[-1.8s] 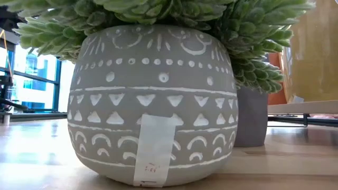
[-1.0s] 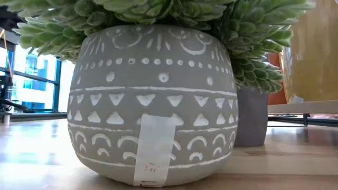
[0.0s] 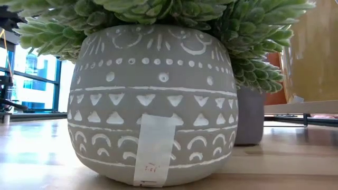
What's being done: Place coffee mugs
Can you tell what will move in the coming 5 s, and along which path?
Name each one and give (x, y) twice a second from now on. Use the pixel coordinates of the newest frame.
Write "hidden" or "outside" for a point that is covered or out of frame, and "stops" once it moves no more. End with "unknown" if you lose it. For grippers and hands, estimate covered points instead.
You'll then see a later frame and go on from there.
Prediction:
grey mug: (236, 100) (232, 101) (225, 100) hidden hidden hidden hidden hidden hidden hidden hidden

